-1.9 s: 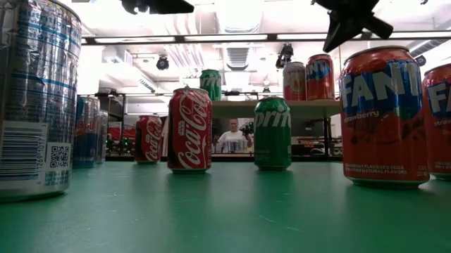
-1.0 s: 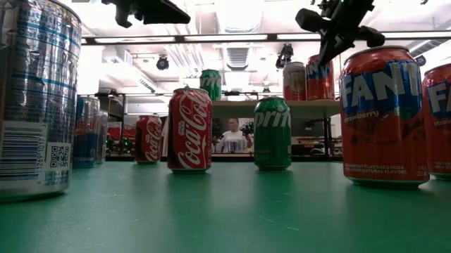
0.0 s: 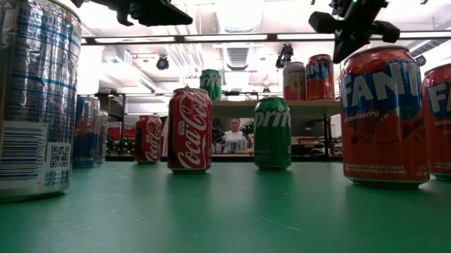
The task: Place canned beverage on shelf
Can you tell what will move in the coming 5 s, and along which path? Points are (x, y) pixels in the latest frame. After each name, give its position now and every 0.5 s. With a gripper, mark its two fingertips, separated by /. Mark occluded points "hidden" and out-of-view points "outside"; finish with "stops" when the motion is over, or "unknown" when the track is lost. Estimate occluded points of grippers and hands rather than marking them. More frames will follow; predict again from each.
robot's left gripper: (191, 21)/(191, 21) (192, 21)/(192, 21) (192, 21)/(192, 21) (192, 21)/(192, 21) (192, 21)/(192, 21) (192, 21)/(192, 21) (192, 21)/(192, 21) (192, 21)/(192, 21) (192, 21)/(192, 21) (192, 22)/(192, 22) (196, 7)/(196, 7)
robot's right gripper: (335, 62)/(335, 62) (319, 53)/(319, 53) (321, 55)/(321, 55) (329, 60)/(329, 60) (324, 68)/(324, 68) (327, 68)/(327, 68) (327, 70)/(327, 70) (325, 73)/(325, 73) (323, 74)/(323, 74) (317, 64)/(317, 64) (321, 53)/(321, 53)

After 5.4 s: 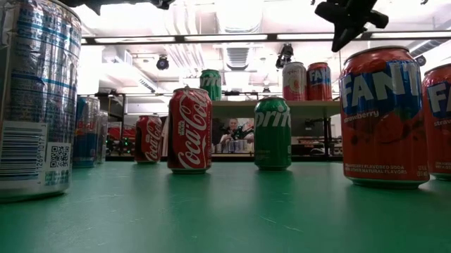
robot's right gripper: (333, 52)/(333, 52) (326, 61)/(326, 61) (326, 65)/(326, 65) (326, 69)/(327, 69) (322, 70)/(322, 70) (321, 69)/(321, 69) (317, 69)/(317, 69) (311, 57)/(311, 57) (302, 39)/(302, 39) (302, 60)/(302, 60) (308, 63)/(308, 63)

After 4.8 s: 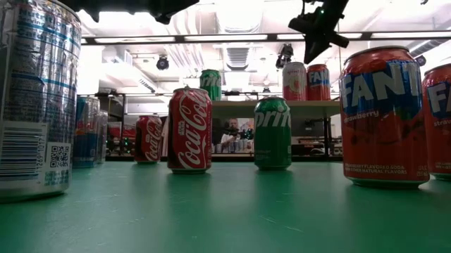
robot's right gripper: (305, 63)/(305, 63) (309, 67)/(309, 67) (311, 70)/(311, 70) (309, 70)/(309, 70) (313, 59)/(313, 59) (320, 67)/(320, 67) (325, 70)/(325, 70) (314, 69)/(314, 69) (316, 71)/(316, 71) (317, 71)/(317, 71) (310, 68)/(310, 68)

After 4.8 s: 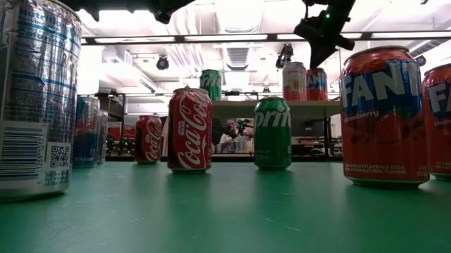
robot's right gripper: (311, 69)/(311, 69) (312, 68)/(312, 68) (315, 69)/(315, 69) (315, 67)/(315, 67) (321, 69)/(321, 69) (318, 76)/(318, 76) (318, 76)/(318, 76) (317, 76)/(317, 76) (317, 75)/(317, 75) (300, 55)/(300, 56) (298, 72)/(298, 72)

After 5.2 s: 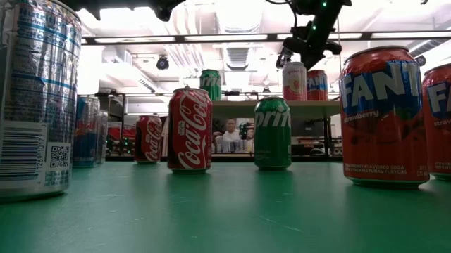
robot's left gripper: outside outside outside outside outside outside outside outside (173, 13)/(173, 13) (182, 64)/(178, 59) (189, 88)/(180, 74)
robot's right gripper: (302, 73)/(302, 73) (303, 71)/(303, 71) (315, 61)/(315, 61) (321, 73)/(321, 73) (321, 77)/(321, 77) (317, 65)/(317, 65) (314, 26)/(314, 26) outside (297, 15)/(297, 15) (289, 2)/(289, 2) (289, 2)/(289, 2)

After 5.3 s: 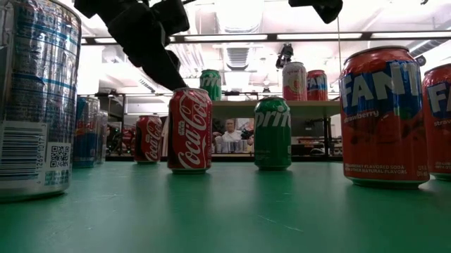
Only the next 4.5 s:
red Coca-Cola can: (190, 131) (190, 131) (190, 131) (190, 131) (189, 108) (202, 52) (217, 53) (231, 60) (238, 67) (236, 70)
robot's left gripper: (189, 94)/(180, 82) (193, 106)/(185, 97) (197, 107)/(190, 99) (196, 109)/(191, 103) (194, 88)/(189, 78) (205, 37)/(200, 26) (216, 35)/(218, 28) (230, 51)/(232, 46) (237, 56)/(239, 50) (235, 60)/(237, 54)
robot's right gripper: (289, 2)/(289, 2) outside outside stops

